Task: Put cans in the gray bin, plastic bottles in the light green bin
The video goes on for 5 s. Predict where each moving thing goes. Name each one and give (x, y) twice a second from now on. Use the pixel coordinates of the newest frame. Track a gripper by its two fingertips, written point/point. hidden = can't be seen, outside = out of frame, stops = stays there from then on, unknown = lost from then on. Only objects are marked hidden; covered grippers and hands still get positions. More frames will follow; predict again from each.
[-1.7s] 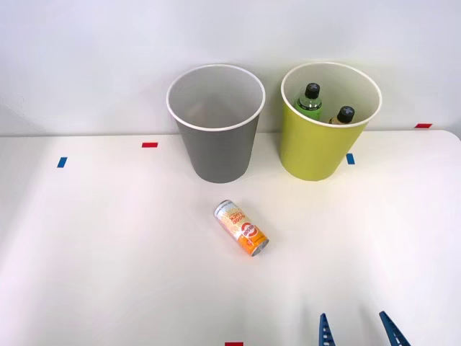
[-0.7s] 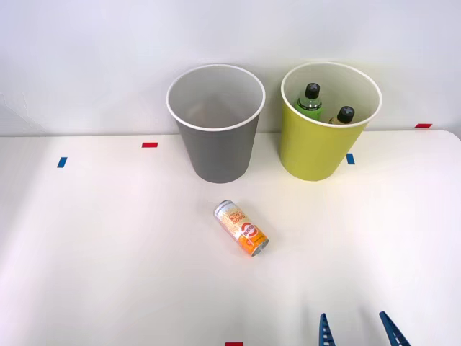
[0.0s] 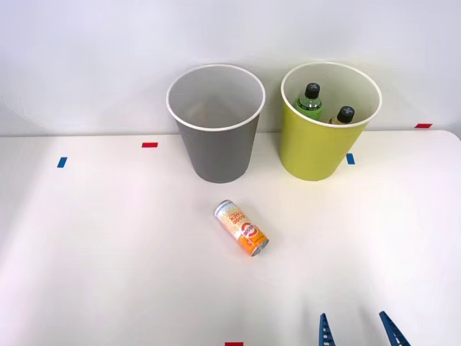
robot's right gripper: (326, 317)/(380, 316) (326, 317)/(380, 316) (324, 323)/(378, 321) (308, 303)/(360, 285) (294, 293)/(342, 267) (272, 254)/(315, 228) (252, 239)/(293, 215) (229, 214)/(272, 198) (217, 211)/(263, 204) (220, 214)/(264, 203) (224, 220)/(265, 204)

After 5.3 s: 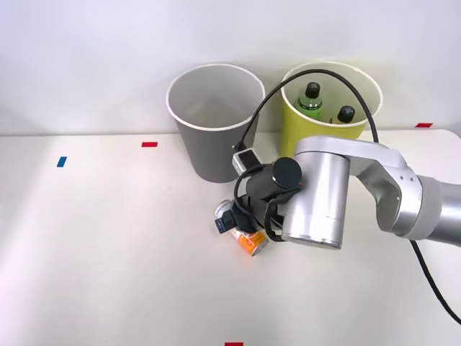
orange and white drink can: (241, 228) (241, 228) (241, 228) (241, 228) (242, 226) (245, 221) (248, 215) (253, 202) (242, 155) (219, 101) (215, 59)
robot's right gripper: (227, 222)/(267, 203) (222, 223)/(261, 204) (223, 229)/(261, 210) (219, 229)/(257, 210) (226, 224)/(251, 211) (239, 215)/(240, 215) (243, 208)/(243, 207) (252, 195)/(253, 194) (237, 137)/(238, 137) (212, 83)/(213, 83) (210, 39)/(211, 40)

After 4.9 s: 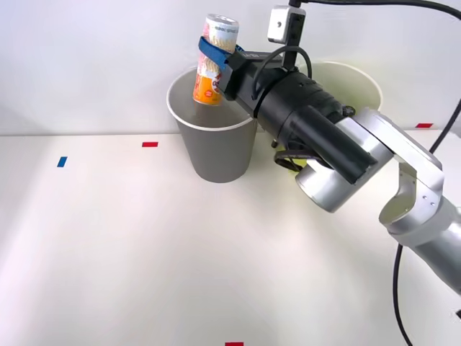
orange and white drink can: (215, 60) (211, 53) (210, 80) (209, 110) (208, 124) stops
robot's right gripper: (211, 41)/(212, 41) (209, 35)/(209, 35) (203, 36)/(205, 36) (181, 35)/(222, 35) (178, 27)/(225, 27) (212, 7)/(257, 19) (306, 59)/(339, 75) (356, 92)/(382, 115) (373, 163)/(409, 182) (375, 205)/(418, 218) (355, 243)/(405, 248)

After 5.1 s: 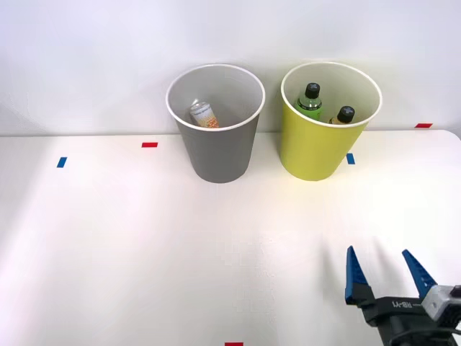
robot's right gripper: (353, 249)/(404, 253) (334, 265)/(388, 263) (320, 279)/(374, 276) (320, 288)/(375, 285) (322, 291)/(378, 288) stops

